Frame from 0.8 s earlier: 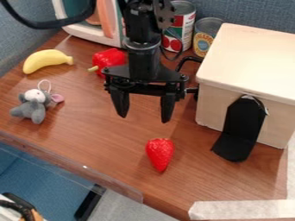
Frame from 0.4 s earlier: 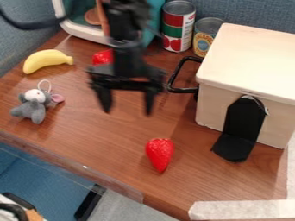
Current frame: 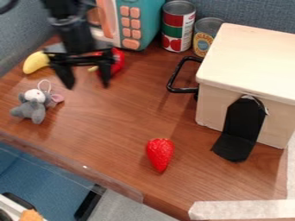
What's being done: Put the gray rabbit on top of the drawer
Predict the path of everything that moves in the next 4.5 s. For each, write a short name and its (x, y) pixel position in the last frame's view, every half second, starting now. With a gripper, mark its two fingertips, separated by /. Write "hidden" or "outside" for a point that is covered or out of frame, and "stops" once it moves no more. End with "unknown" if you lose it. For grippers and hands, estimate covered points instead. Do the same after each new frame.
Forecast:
gray plush rabbit: (34, 105) (33, 106) (32, 107) (30, 108) (28, 109) (73, 70) (118, 31) (199, 20) (284, 57) (280, 55)
black robot gripper: (70, 89)/(106, 87) (46, 86)/(81, 86) (22, 84)/(55, 84) (13, 92)/(44, 93) (14, 109)/(41, 110) (58, 69)/(85, 70) (103, 30)/(130, 30) (183, 19)/(212, 18) (269, 54)/(293, 58) (263, 54)/(293, 59)

